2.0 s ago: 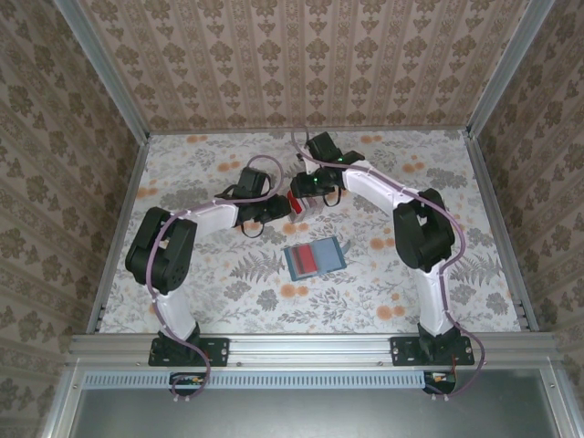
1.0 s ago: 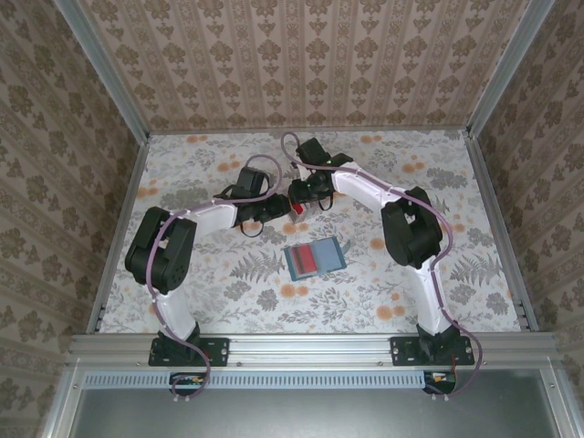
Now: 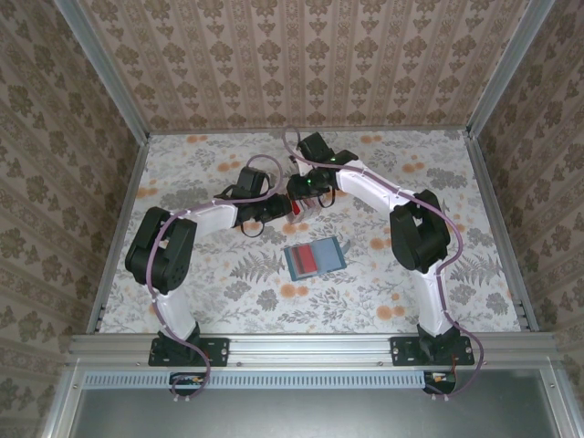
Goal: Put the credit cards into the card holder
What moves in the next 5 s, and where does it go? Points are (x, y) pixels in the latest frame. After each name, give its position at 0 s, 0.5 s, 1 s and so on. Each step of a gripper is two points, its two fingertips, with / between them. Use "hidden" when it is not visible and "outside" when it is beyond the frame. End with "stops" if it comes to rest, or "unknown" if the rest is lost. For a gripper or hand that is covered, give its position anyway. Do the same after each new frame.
red credit card: (297, 203) (297, 203) (297, 203) (297, 203) (298, 200) (299, 198) (299, 198) (299, 198) (300, 197) (303, 193) (310, 207)
robot's left gripper: (283, 211)/(289, 208) (283, 211)/(289, 208) (282, 212)/(289, 209) (282, 212)/(289, 209) (282, 212)/(289, 209) (282, 213)/(289, 210) (273, 224)/(280, 222) (272, 227)/(280, 225) (272, 227)/(279, 224) (272, 229)/(279, 226) (272, 239)/(279, 236)
robot's right gripper: (292, 194)/(300, 193) (294, 193)/(302, 192) (295, 199)/(304, 197) (294, 199)/(302, 197) (295, 196)/(299, 195) (303, 185)/(305, 184) (310, 190)/(316, 189) (295, 191)/(306, 189) (298, 196)/(302, 195) (303, 194)/(303, 194) (317, 193)/(317, 193)

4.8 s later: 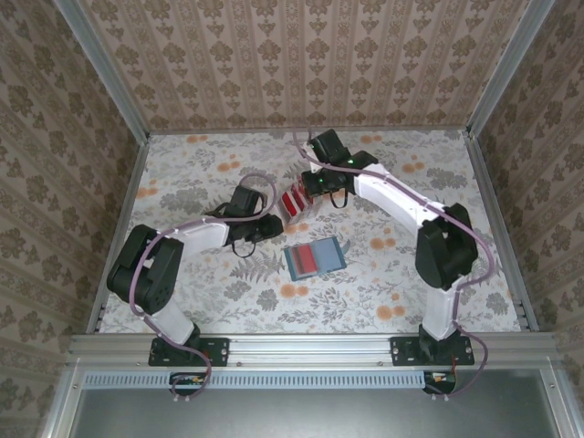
red credit card: (305, 188) (318, 234) (321, 246) (319, 251) (315, 253) (312, 254) (308, 255) (308, 258) (303, 258) (307, 261) (311, 263)
robot's left gripper: (273, 232)/(280, 229) (272, 249)/(279, 247) (281, 254)/(288, 252) (281, 255)/(288, 254) (281, 255)/(288, 254) (281, 255)/(288, 254) (281, 255)/(288, 254) (283, 255)/(287, 253) (283, 254)/(286, 253) (278, 256)/(282, 255) (288, 264)/(292, 264)
robot's right gripper: (308, 186)/(308, 186) (325, 228)/(325, 228) (327, 248)/(327, 248) (326, 251)/(326, 251) (323, 253)/(323, 253) (320, 252)/(320, 252) (316, 254)/(316, 254) (317, 257)/(317, 257) (311, 258)/(313, 258) (318, 260)/(326, 260) (323, 262)/(323, 262)

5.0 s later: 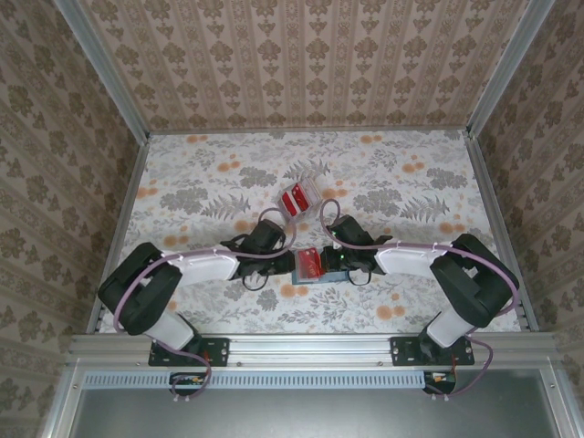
blue card holder wallet: (320, 266) (325, 267) (328, 268) (328, 268) (328, 266) (328, 263) (332, 260) (329, 259) stops
red credit card: (311, 263) (314, 264) (317, 265) (317, 265) (321, 263) (326, 261) hidden hidden hidden hidden hidden
robot's left gripper: (288, 264)/(292, 264) (298, 264)/(299, 264) (299, 264)/(301, 264) (300, 264)/(301, 264) (301, 264)/(303, 263) (309, 260)/(311, 260) (311, 259)/(313, 259) (287, 254)/(289, 253) (288, 247)/(292, 247) (323, 241)/(327, 241) (320, 252)/(322, 253)
robot's right gripper: (323, 262)/(323, 262) (324, 265)/(324, 265) (337, 250)/(342, 250) (358, 266)/(370, 267) (362, 266)/(363, 266) (347, 252)/(348, 252) (318, 251)/(318, 251) (303, 257)/(308, 257) (303, 243)/(315, 243) (341, 242)/(354, 244) (339, 258)/(352, 261)

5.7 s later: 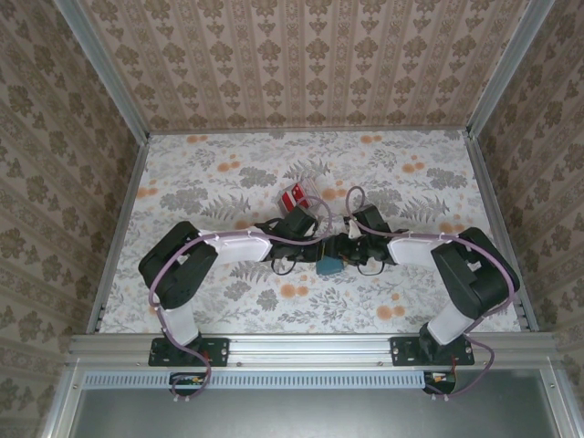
blue card holder wallet: (329, 255) (350, 247) (364, 241) (347, 244) (342, 247) (343, 246) (343, 245) (343, 245) (342, 246) (336, 250) (336, 250)
robot's left gripper: (318, 254)/(318, 255) (303, 256)/(307, 256) (294, 258)/(299, 258) (283, 254)/(288, 254) (286, 251)/(292, 251) (311, 239)/(317, 239) (317, 241)/(323, 241) stops
robot's right gripper: (324, 253)/(333, 257) (338, 250)/(343, 250) (378, 229)/(386, 227) (336, 245)/(350, 238) (339, 228)/(356, 225) (366, 234)/(375, 235) (366, 232)/(372, 233) (365, 231)/(368, 232) (362, 230)/(362, 230) (357, 244)/(362, 245) (362, 247)/(365, 248)

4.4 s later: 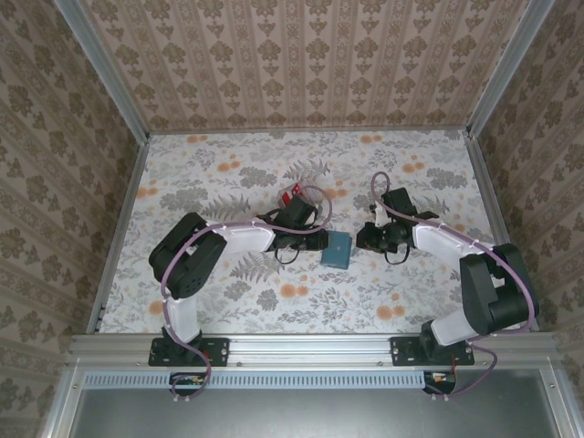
robot's right gripper: (357, 244)/(361, 245) (361, 247)/(365, 248) (362, 249)/(365, 250) (360, 247)/(360, 247) (344, 248)/(344, 248) (339, 249)/(339, 249) stops

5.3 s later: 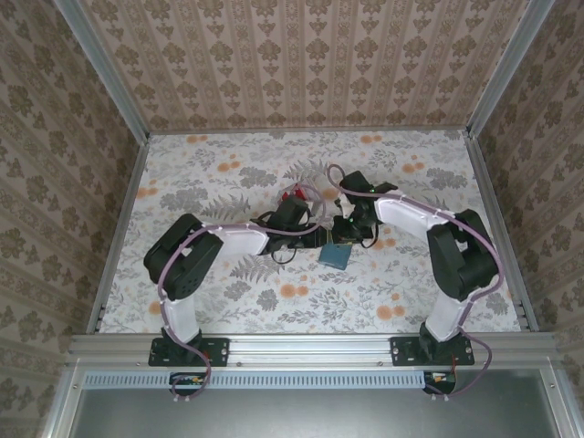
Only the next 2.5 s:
robot's left gripper: (318, 238)/(324, 238) (282, 204)/(294, 205) (185, 213)/(217, 202) (157, 234)/(190, 224) (162, 222)/(195, 215) (172, 207)/(203, 204)
robot's right gripper: (337, 242)/(341, 242) (363, 207)/(384, 207) (401, 200)/(434, 206) (410, 201)/(442, 207) (404, 203)/(434, 207) (396, 202)/(428, 205)

